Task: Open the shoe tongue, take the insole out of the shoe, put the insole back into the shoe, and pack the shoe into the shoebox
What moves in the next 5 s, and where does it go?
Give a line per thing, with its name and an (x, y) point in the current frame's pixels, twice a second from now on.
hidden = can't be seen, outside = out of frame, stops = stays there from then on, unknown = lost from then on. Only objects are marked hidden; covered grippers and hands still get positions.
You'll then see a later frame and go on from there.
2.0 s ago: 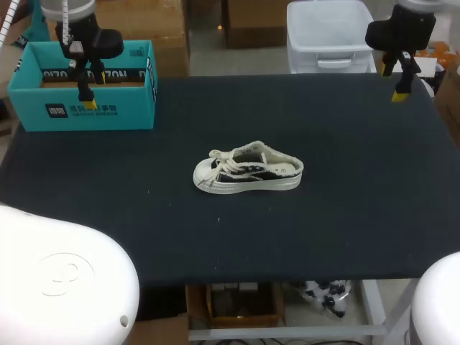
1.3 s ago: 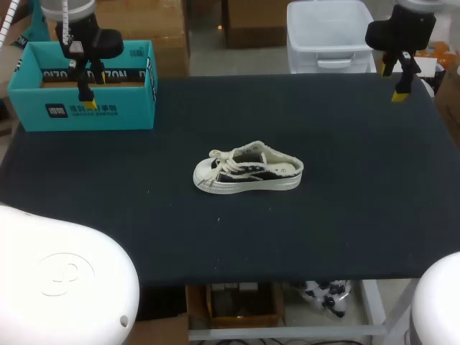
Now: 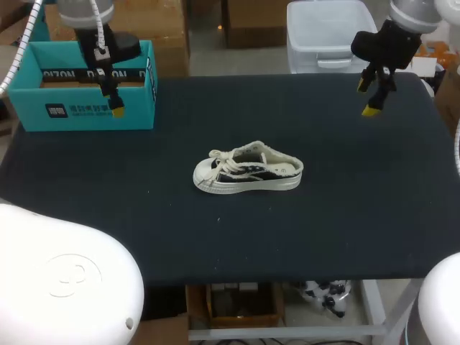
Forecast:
robot's left gripper: (113, 100) (116, 108) (122, 108) (150, 124) (166, 132) (171, 136) (171, 138) (173, 139) (175, 139) (178, 138) (213, 137)
robot's right gripper: (365, 99) (343, 124) (341, 129) (320, 150) (303, 166) (296, 172) (294, 173) (289, 174) stops

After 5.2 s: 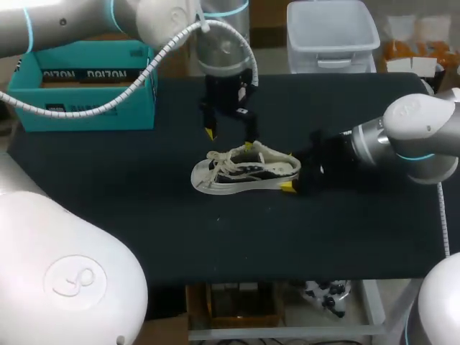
robot's left gripper: (230, 137) (251, 145) (257, 153) (263, 154) (259, 154) (253, 153) (235, 148) (222, 142) (206, 148) (205, 149) (218, 133)

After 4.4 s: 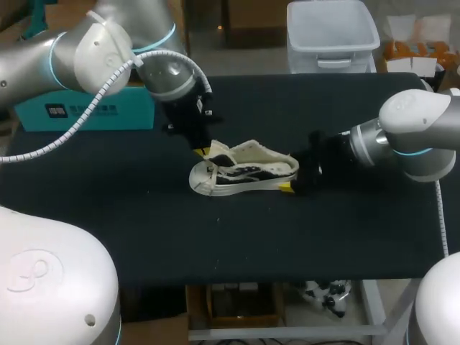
robot's left gripper: (204, 150) (216, 137) (235, 127) (240, 127) (248, 144) (250, 154) (253, 168) (256, 176) (256, 178) (257, 176) (259, 174)

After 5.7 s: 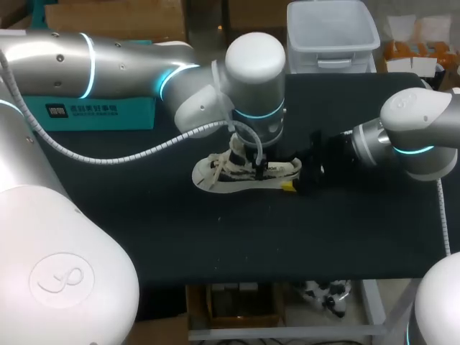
blue and white insole: (249, 171) (250, 170) (251, 169) (254, 167) (261, 159) (265, 151) (258, 139) (240, 131) (215, 128) (195, 131) (177, 134)
robot's left gripper: (263, 167) (264, 165) (268, 164) (273, 157) (273, 150) (275, 135) (257, 125) (235, 113) (210, 112) (203, 108) (176, 118)
robot's right gripper: (287, 173) (287, 172) (288, 172) (288, 173) (286, 174) (286, 174) (297, 168) (306, 140) (291, 129) (284, 129) (266, 134)

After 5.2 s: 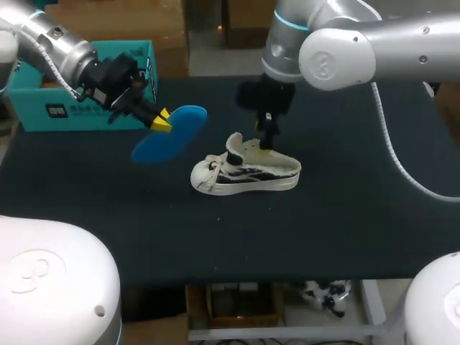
black and white canvas shoe: (245, 169) (245, 169) (245, 168) (244, 166) (243, 165) (246, 168) (254, 170) stops
blue and white insole: (170, 135) (161, 142) (160, 142) (168, 133) (184, 114) (190, 105) (190, 108) (192, 116) (197, 125) (199, 134) (208, 140)
robot's left gripper: (168, 122) (159, 130) (155, 131) (166, 120) (184, 97) (187, 92) (186, 93) (186, 101) (191, 112) (190, 116) (201, 135)
robot's right gripper: (262, 137) (256, 142) (254, 145) (255, 140) (256, 142) (257, 151) (266, 154) (274, 152) (289, 149) (289, 149) (299, 149)

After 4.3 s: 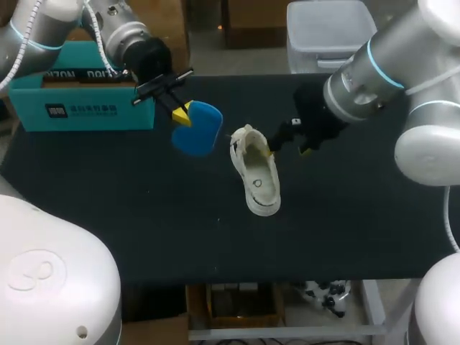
blue and white insole: (198, 129) (202, 142) (216, 137) (229, 134) (237, 132) (251, 134) (259, 140) (266, 146) (270, 153) stops
robot's left gripper: (191, 115) (193, 131) (213, 134) (215, 127) (223, 125) (235, 127) (244, 128) (253, 136) (256, 148) stops
robot's right gripper: (289, 149) (296, 150) (305, 148) (307, 148) (305, 152) (298, 149) (296, 158) (295, 162) (290, 164) (288, 166) (286, 164)

